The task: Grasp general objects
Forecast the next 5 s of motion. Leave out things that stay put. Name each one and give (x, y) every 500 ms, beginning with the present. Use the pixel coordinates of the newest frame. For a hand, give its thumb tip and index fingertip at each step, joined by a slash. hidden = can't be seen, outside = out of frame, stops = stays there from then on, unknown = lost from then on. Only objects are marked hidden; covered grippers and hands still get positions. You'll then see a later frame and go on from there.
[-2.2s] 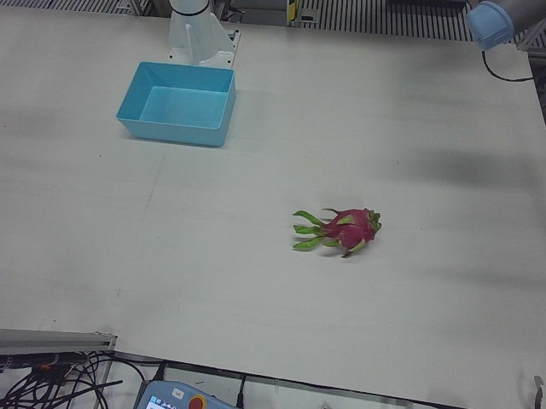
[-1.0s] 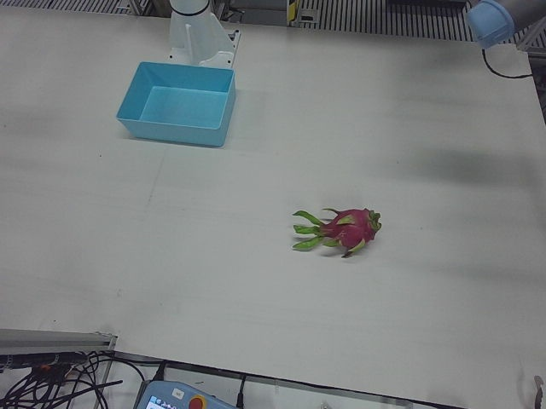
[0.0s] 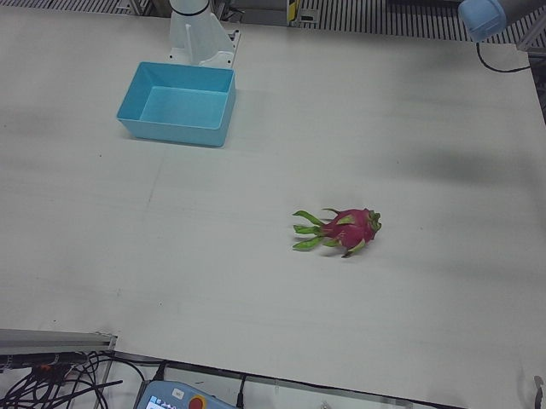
white five-fingered robot hand: outside outside outside outside outside outside outside outside (413, 62)/(463, 93) (380, 80)/(409, 134) (346, 117)/(351, 183)

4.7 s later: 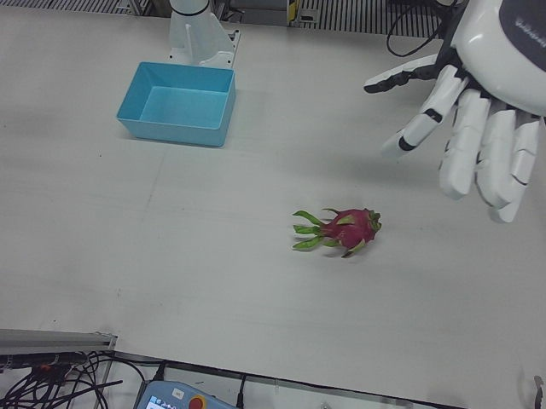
white five-fingered robot hand: (366, 88)/(385, 152) (331, 139)/(326, 207) (324, 153)/(322, 216) (318, 168)/(318, 225) (315, 183)/(318, 233) (330, 191)/(342, 239) (331, 191)/(343, 241) (333, 195)/(346, 244) (337, 201)/(350, 250) (340, 207)/(354, 255) (341, 207)/(354, 253)

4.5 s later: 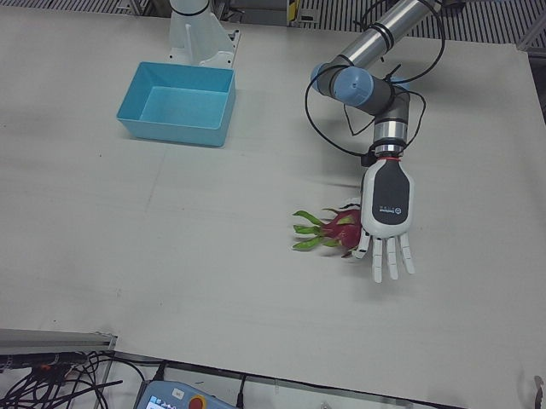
dragon fruit: (344, 231) (344, 230) (344, 230) (345, 229) (346, 230) (348, 230) (343, 229) (315, 216) (286, 204) (249, 174) (207, 129)
white five-fingered robot hand: (340, 207)/(354, 255) (341, 207)/(354, 253) (343, 208)/(353, 251) (345, 208)/(353, 249) (347, 209)/(355, 249) (349, 210)/(356, 249) (345, 209)/(352, 248) (319, 195)/(323, 239) (292, 181)/(294, 230) (259, 154)/(253, 201) (221, 114)/(203, 155)

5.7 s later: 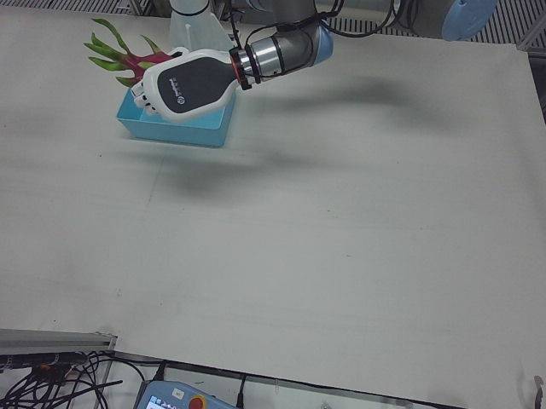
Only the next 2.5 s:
dragon fruit: (148, 68) (119, 38) (90, 8) (107, 31) (134, 65) (161, 99)
white five-fingered robot hand: (170, 59)/(135, 92) (136, 33)/(103, 55) (103, 7)/(71, 18) (91, 5)/(62, 13) (84, 9)/(57, 14) (77, 12)/(52, 14)

